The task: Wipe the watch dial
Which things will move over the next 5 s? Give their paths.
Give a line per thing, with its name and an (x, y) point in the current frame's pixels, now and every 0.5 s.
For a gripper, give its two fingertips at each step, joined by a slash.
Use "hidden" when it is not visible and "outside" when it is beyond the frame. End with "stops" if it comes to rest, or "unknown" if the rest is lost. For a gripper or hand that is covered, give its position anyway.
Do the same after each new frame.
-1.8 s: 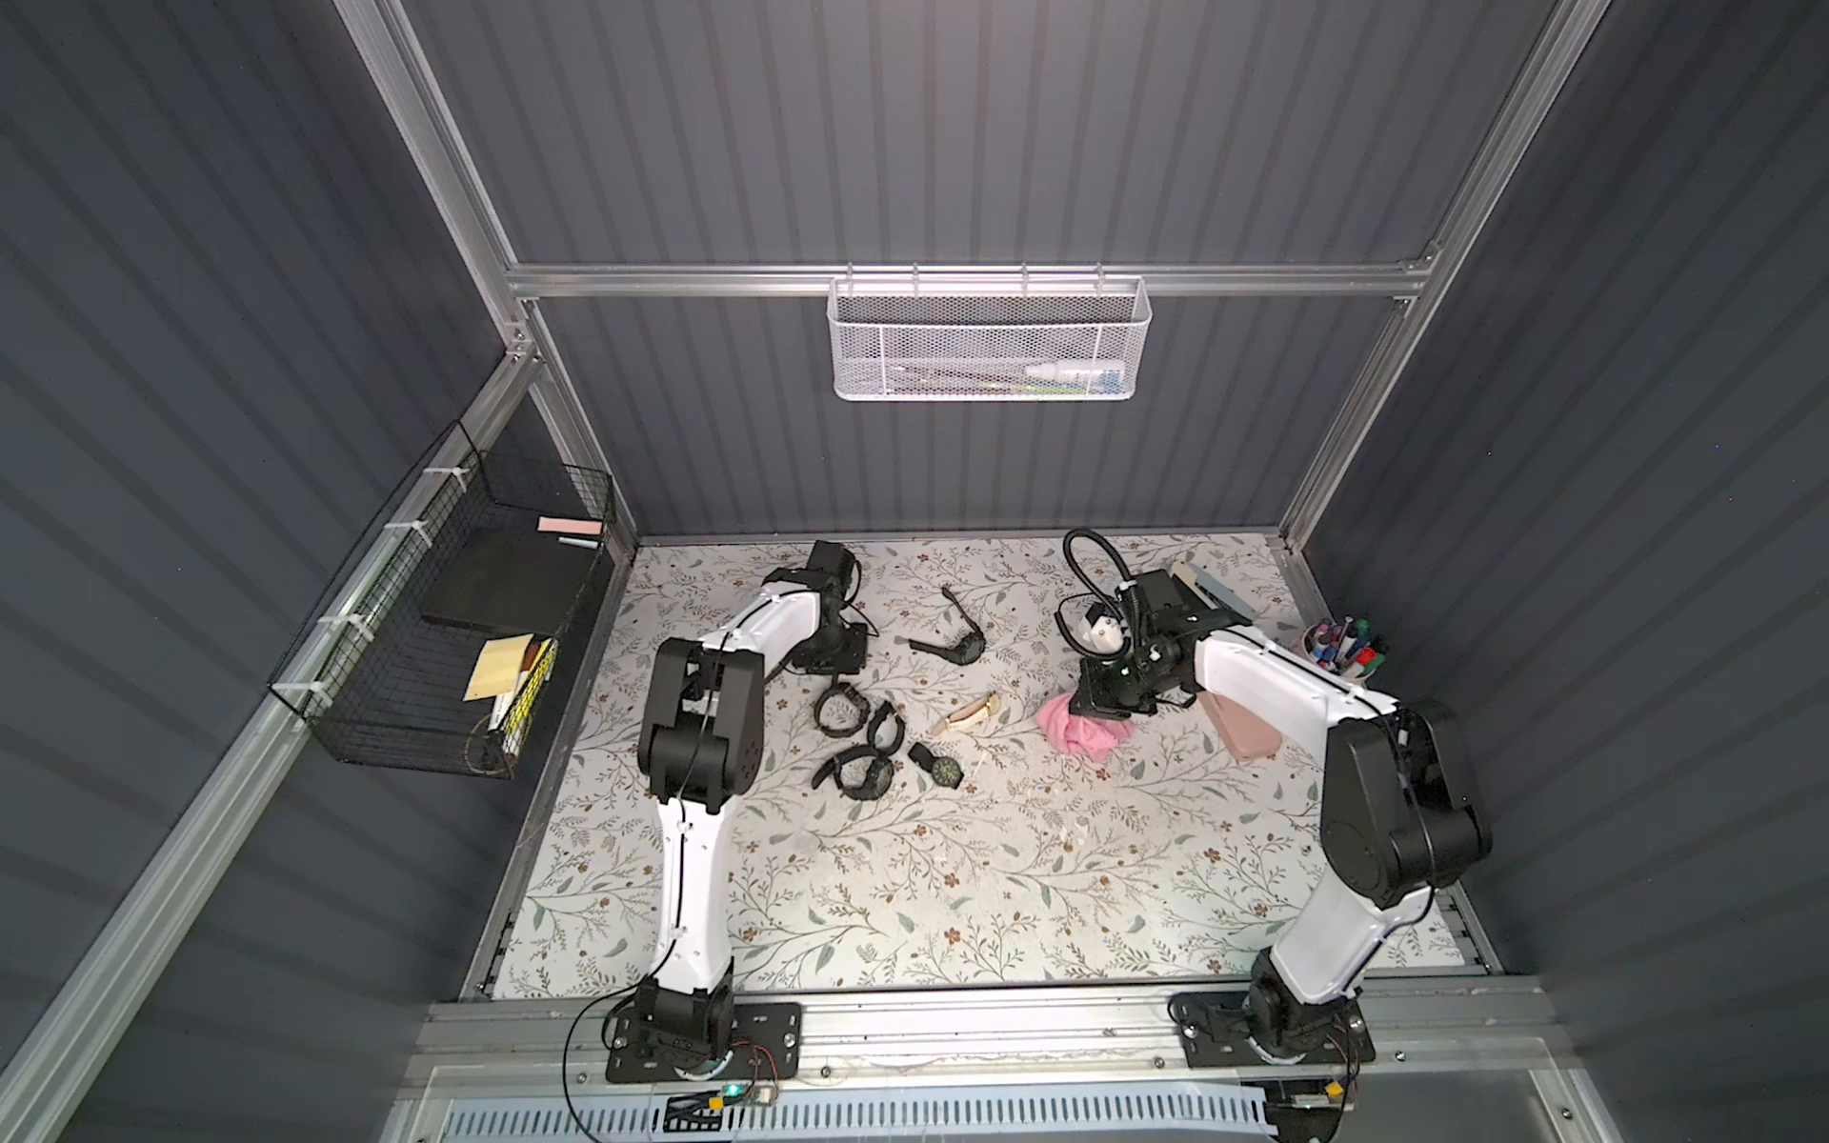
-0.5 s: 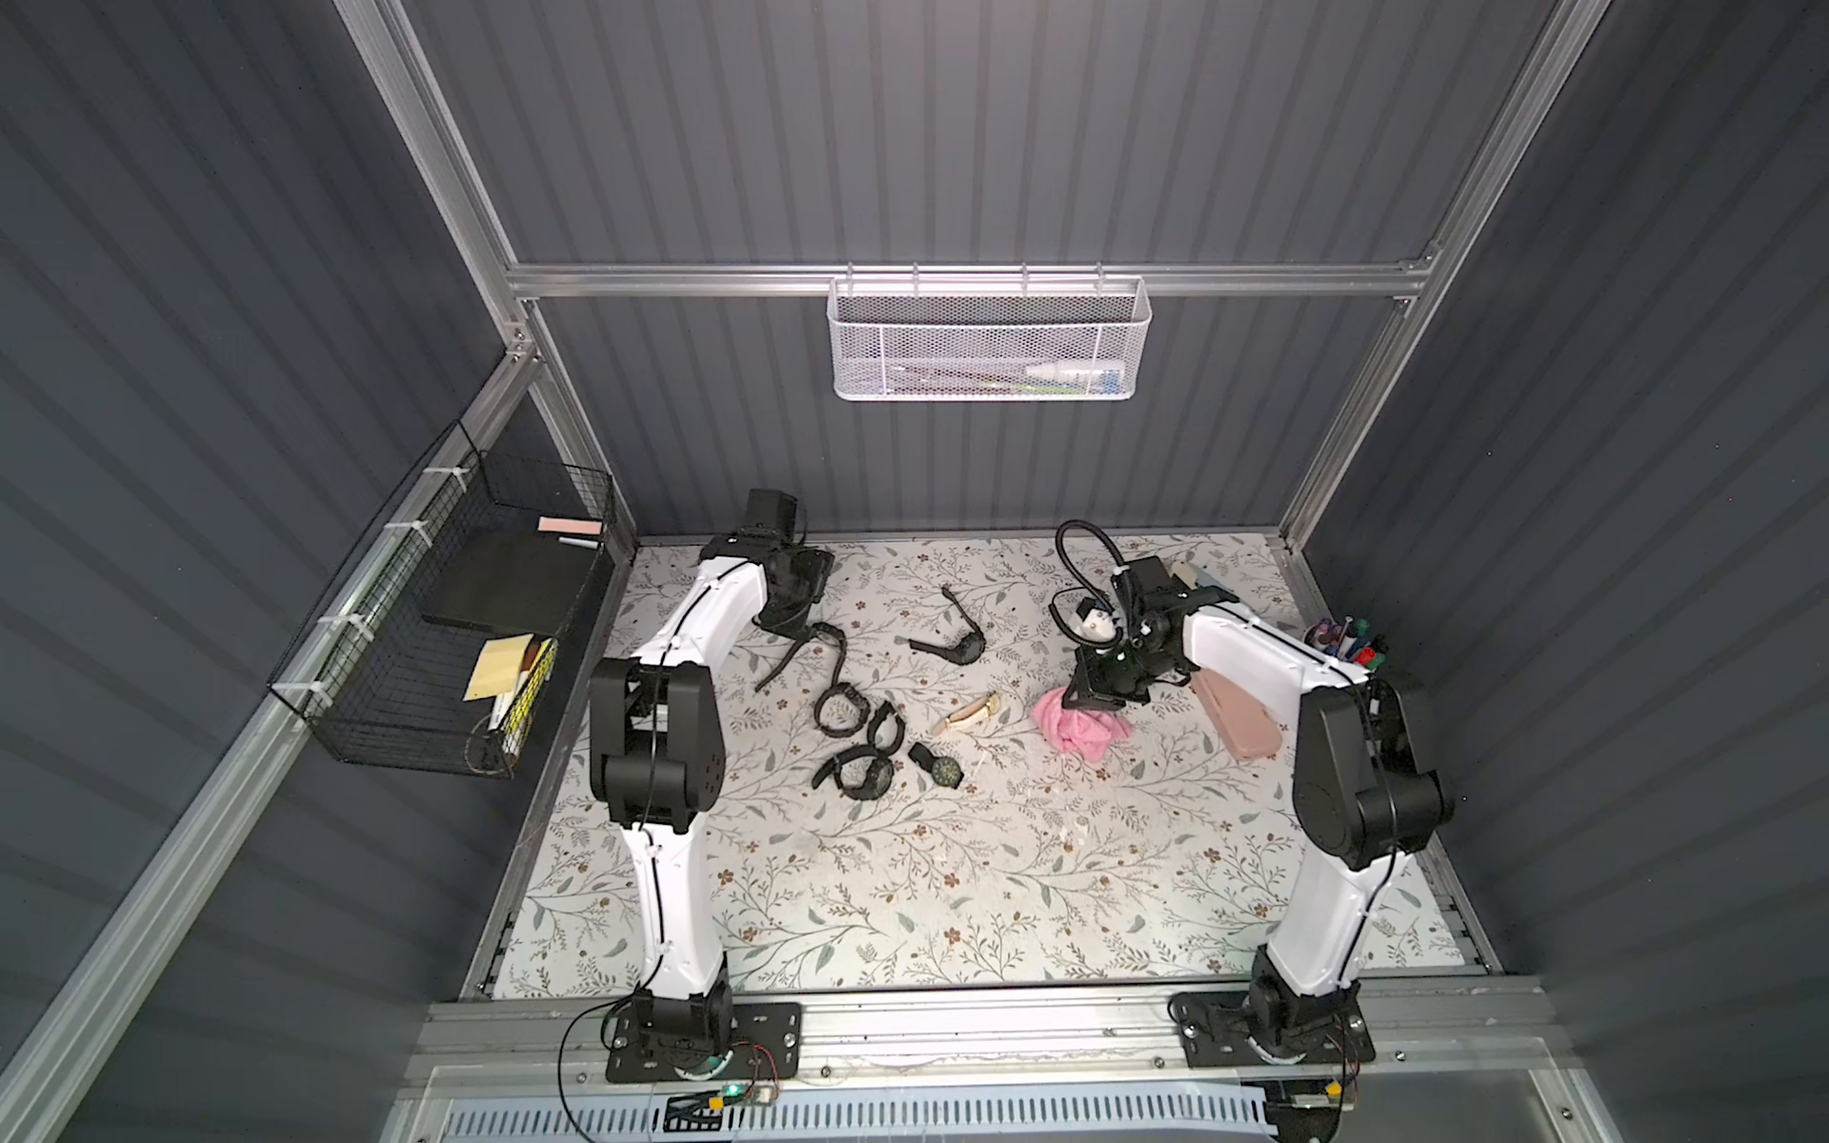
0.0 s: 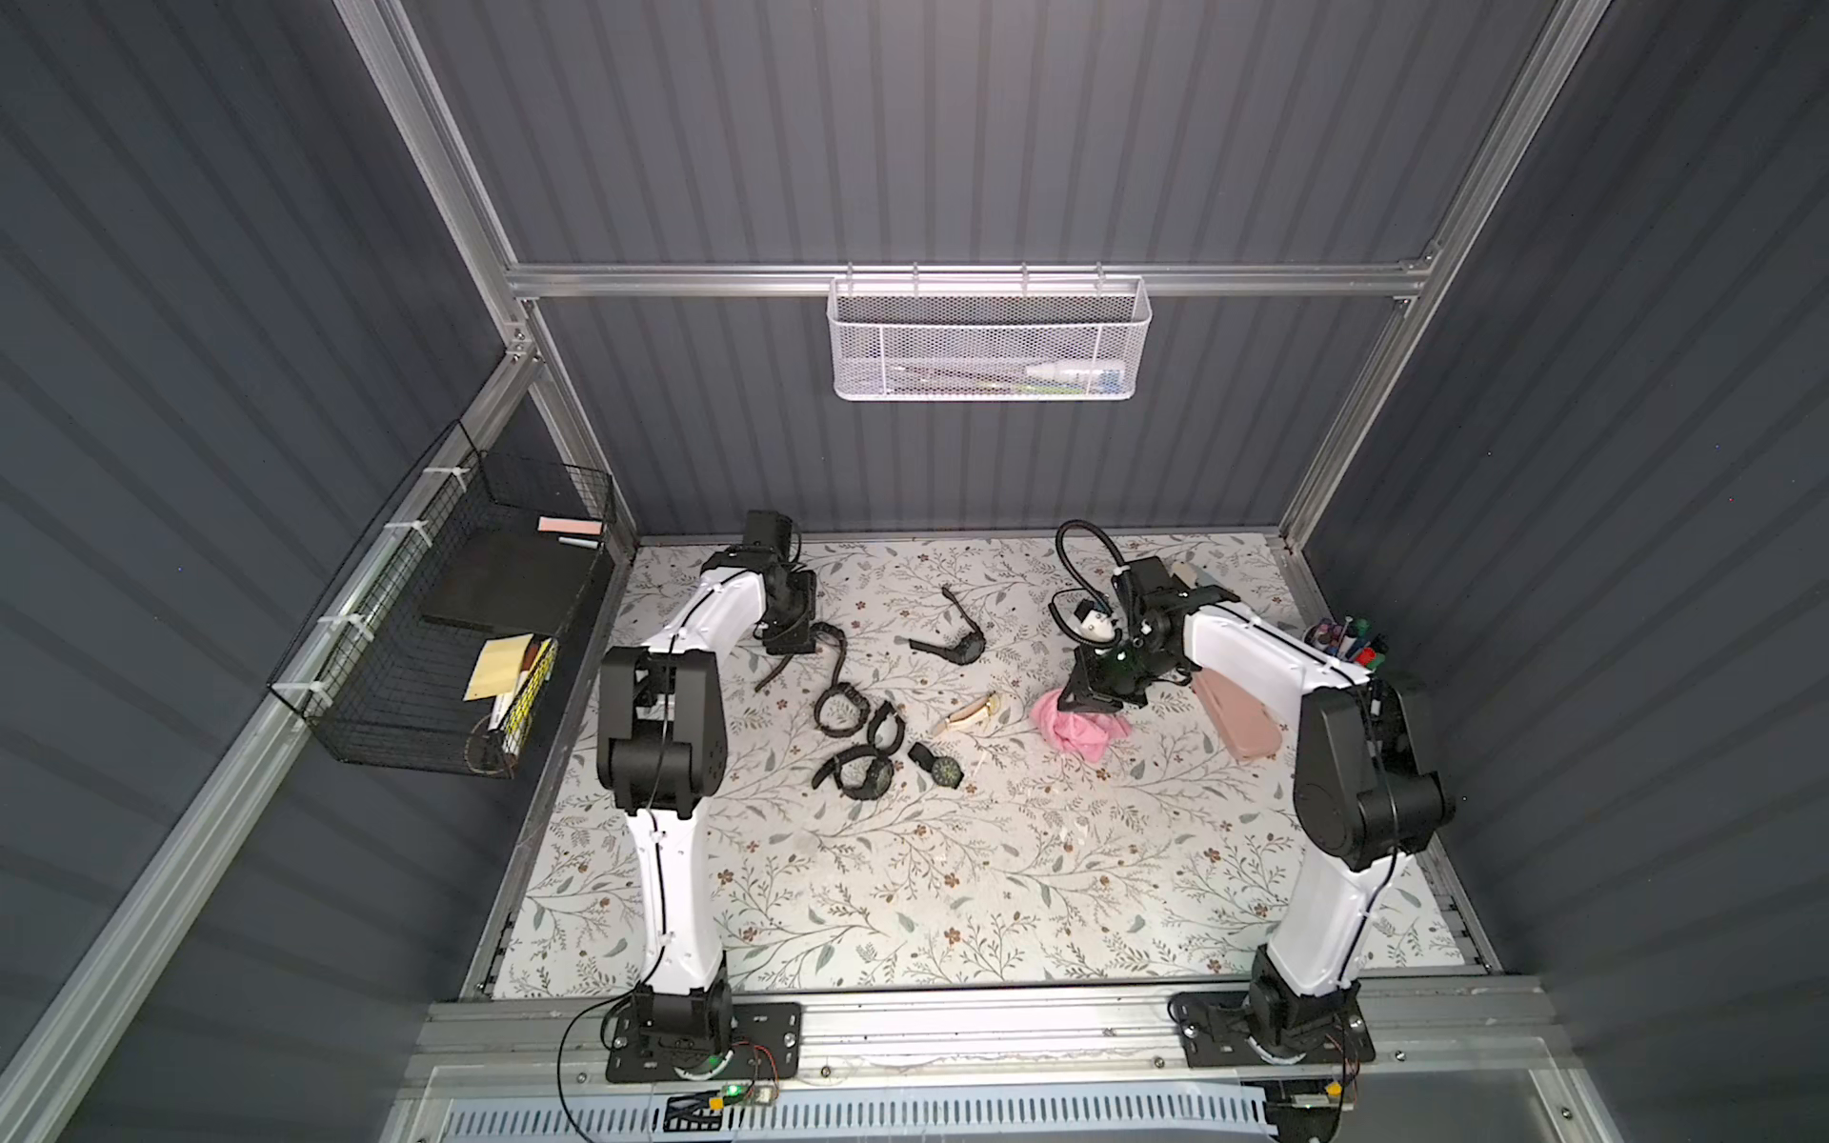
black open-strap watch: (812, 646) (812, 646) (810, 646) (814, 641) (819, 624) (841, 602) (885, 588) (910, 586) (954, 582) (1004, 578) (1029, 580)
pink cloth: (1077, 726) (1077, 726) (1077, 726) (1077, 728) (1081, 730) (1081, 733) (1082, 731) (1076, 741) (1057, 715) (1035, 681) (1040, 669)
robot's left gripper: (810, 647)/(809, 603) (813, 653)/(809, 620) (811, 643)/(808, 626) (816, 629)/(816, 625) (813, 608)/(814, 604) (846, 583)/(848, 579) (900, 568)/(902, 566) (922, 566)/(924, 564) (938, 563)/(940, 561) (1009, 553)/(1012, 551) (1049, 567)/(1051, 566)
robot's right gripper: (1058, 707)/(1061, 708) (1059, 711)/(1062, 712) (1058, 709)/(1061, 710) (1060, 710)/(1066, 711) (1075, 708)/(1116, 713) (1074, 715)/(1126, 718) (1070, 705)/(1126, 706) (1038, 731)/(1078, 730) (1070, 722)/(1071, 722) (1054, 662)/(1055, 662) (1042, 644)/(1043, 644)

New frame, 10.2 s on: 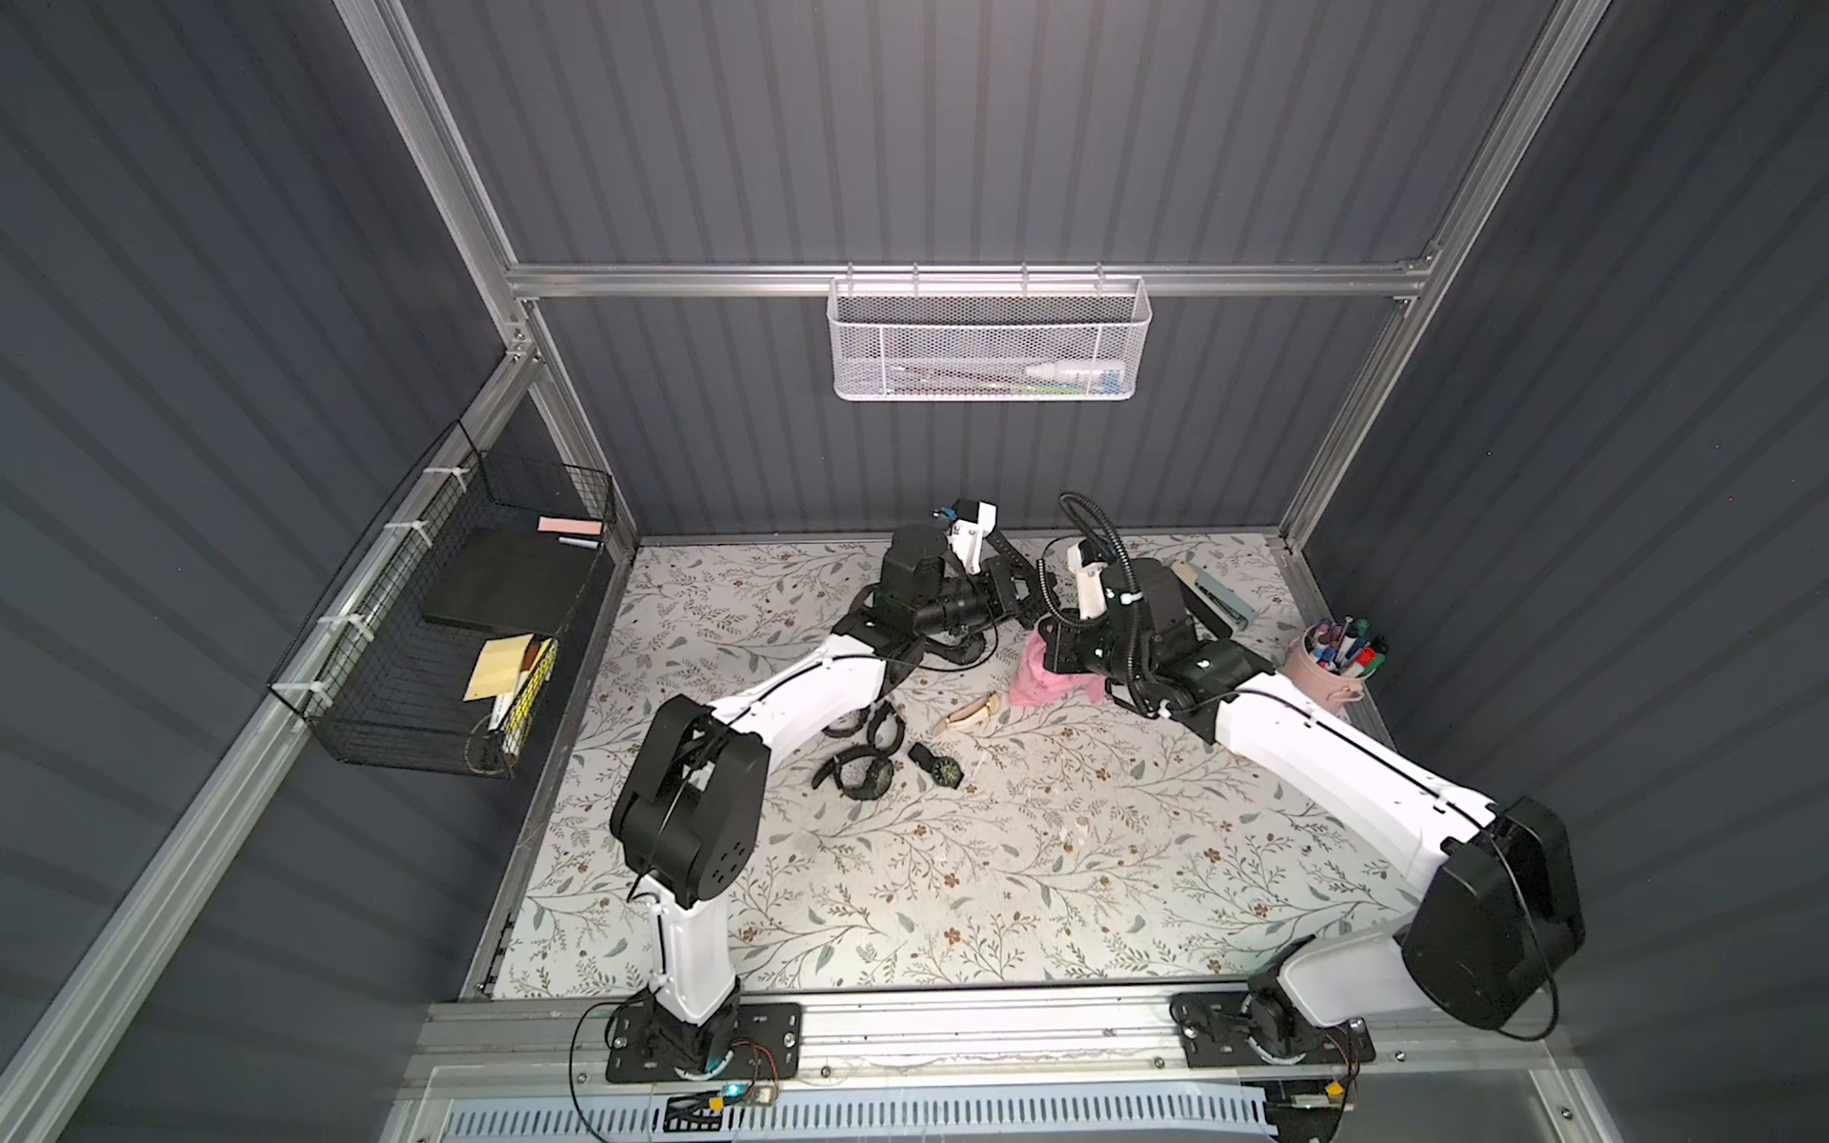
robot's right gripper: (1038, 628)/(1039, 628) (1041, 625)/(1042, 625) (1065, 615)/(1066, 615) (1049, 639)/(1050, 639) (1039, 635)/(1040, 636) (1049, 626)/(1050, 626) (1086, 647)/(1087, 647) (1040, 668)/(1041, 668) (1034, 649)/(1034, 649) (1091, 662)/(1092, 662) (1043, 651)/(1044, 651)

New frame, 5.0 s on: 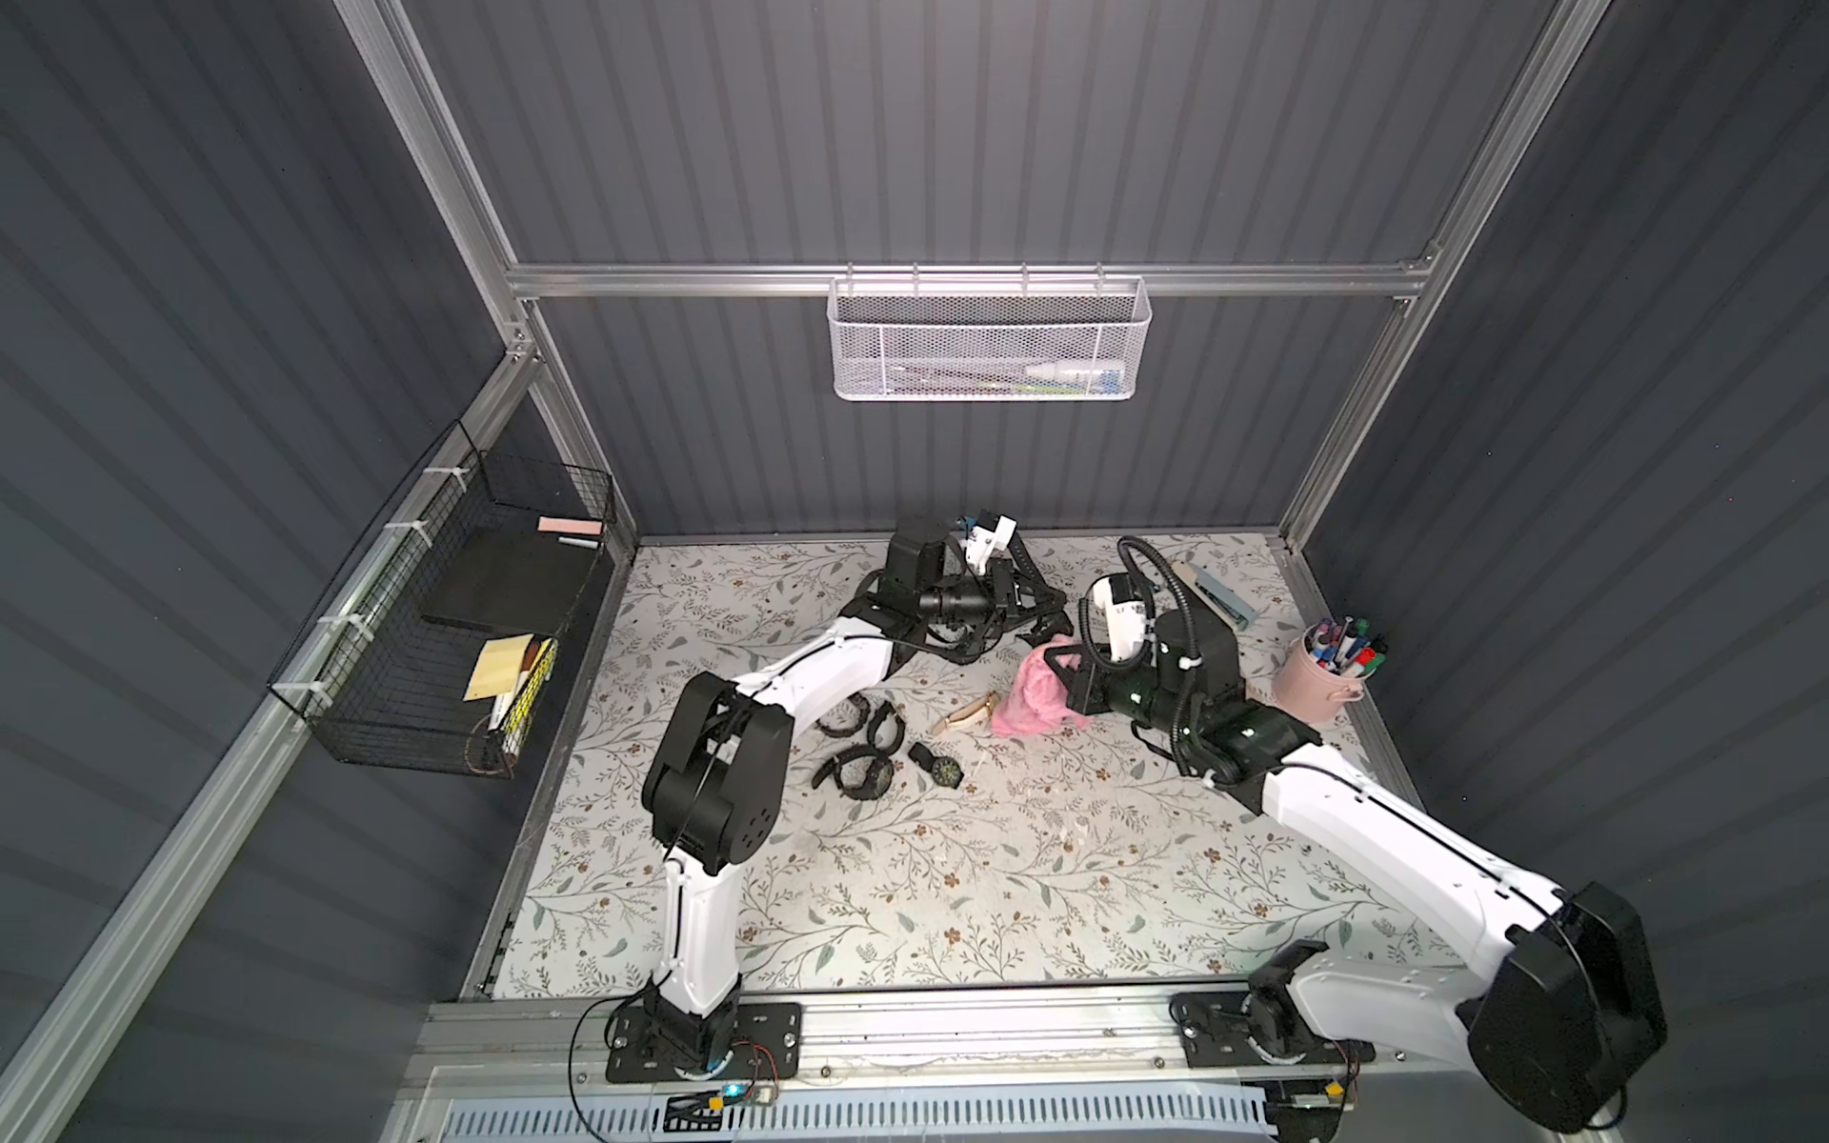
black open-strap watch: (1043, 603) (1037, 594) (1037, 596) (1032, 603) (1005, 611) (892, 610) (880, 616) stops
pink cloth: (1034, 700) (1039, 695) (1050, 688) (1081, 688) (1115, 695) (1115, 699) (1115, 705) (1115, 712) stops
robot's left gripper: (1063, 598)/(1064, 596) (1059, 598)/(1061, 596) (1060, 594)/(1061, 593) (1063, 596)/(1064, 594) (1017, 589)/(1019, 587) (905, 594)/(908, 593) (887, 612)/(889, 611) (870, 619)/(897, 604) (837, 611)/(879, 589) (832, 679)/(866, 640) (835, 696)/(861, 654)
robot's right gripper: (1047, 654)/(1048, 654) (1047, 638)/(1048, 638) (1061, 629)/(1062, 629) (1112, 620)/(1113, 620) (1129, 654)/(1130, 654) (1128, 664)/(1129, 664) (1123, 677)/(1124, 677) (1117, 685)/(1118, 685) (1117, 697)/(1118, 697) stops

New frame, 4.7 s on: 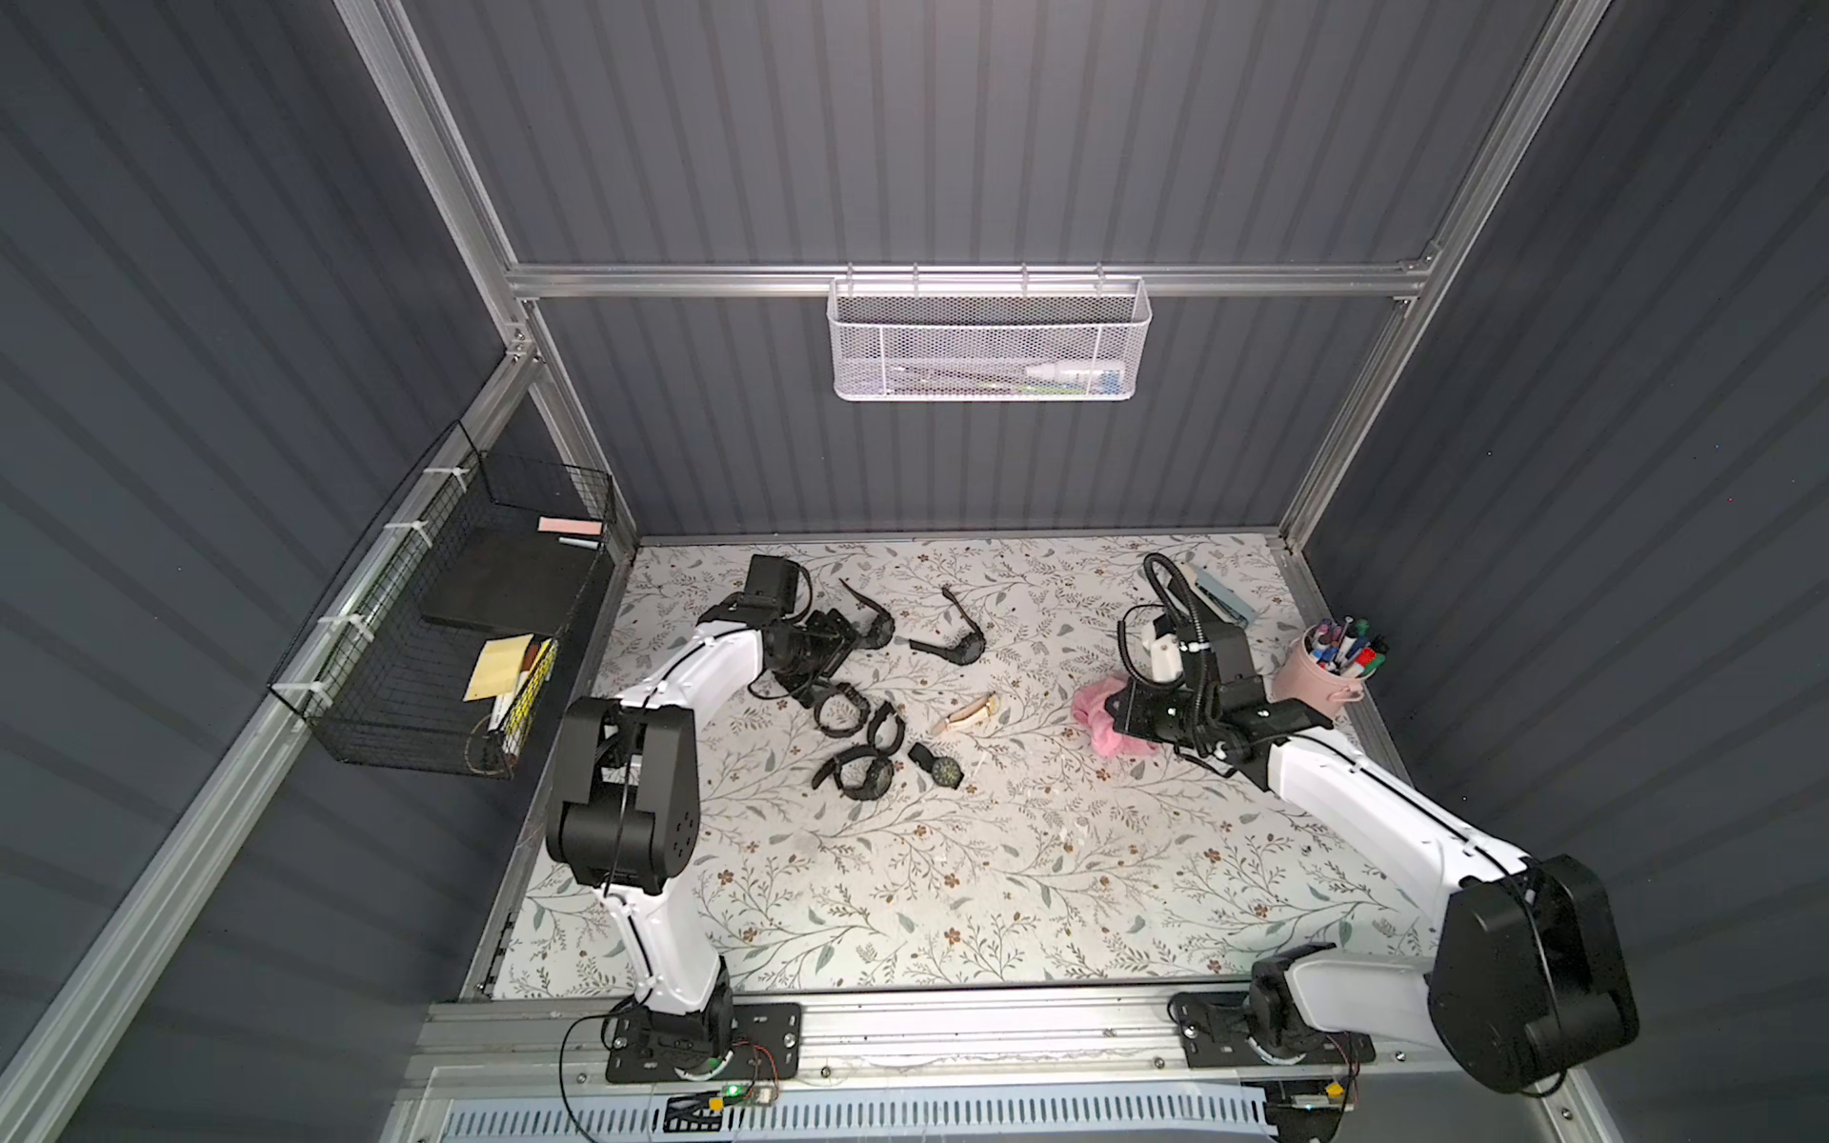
black looped-strap watch: (840, 709) (840, 709) (838, 704) (834, 692) (837, 680) (840, 680) (843, 674) (851, 674) (866, 669) stops
robot's left gripper: (835, 686)/(865, 645) (834, 697)/(858, 658) (837, 695)/(855, 668) (845, 667)/(862, 647) (846, 669)/(870, 652) (850, 676)/(871, 667) (856, 663)/(870, 658) (867, 663)/(877, 659) (879, 650)/(884, 647) (876, 634)/(896, 626) (875, 663)/(900, 655)

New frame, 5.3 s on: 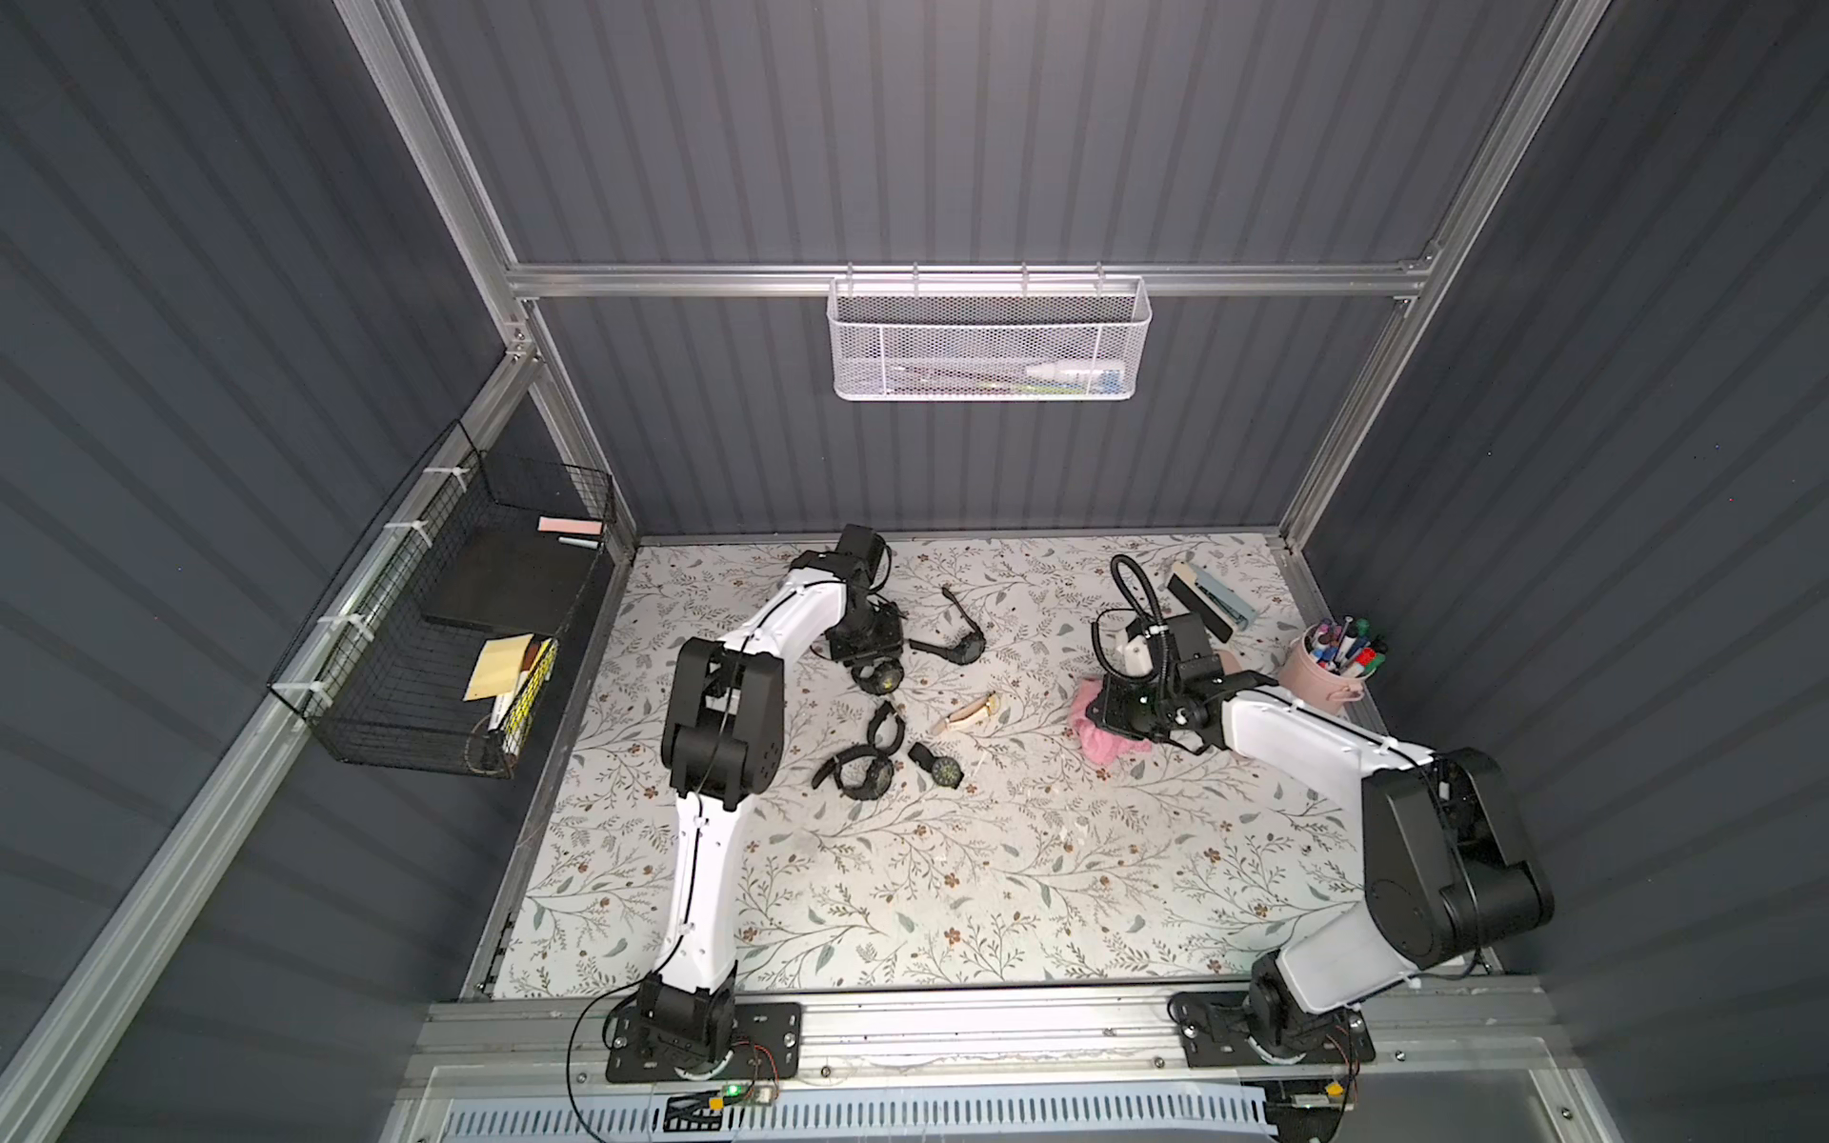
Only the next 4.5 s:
black looped-strap watch: (877, 672) (869, 679) (873, 674) (879, 665) (880, 637) (892, 617) (895, 609) (907, 607) (920, 606) (944, 606)
pink cloth: (1109, 726) (1109, 726) (1109, 726) (1109, 726) (1112, 723) (1112, 729) (1109, 729) (1090, 724) (1072, 720) (1005, 687)
robot's left gripper: (874, 661)/(898, 654) (878, 670)/(898, 664) (891, 666)/(895, 665) (899, 651)/(901, 650) (895, 612)/(897, 611) (906, 590)/(907, 588) (908, 583)/(909, 582) (910, 577)/(912, 576) (931, 577)/(931, 576) (951, 575)/(952, 573)
robot's right gripper: (1086, 712)/(1092, 714) (1088, 710)/(1093, 712) (1087, 711)/(1093, 712) (1087, 715)/(1095, 717) (1120, 718)/(1165, 730) (1111, 718)/(1159, 728) (1105, 724)/(1141, 730) (1115, 713)/(1116, 713) (1059, 691)/(1060, 691) (987, 655)/(988, 655)

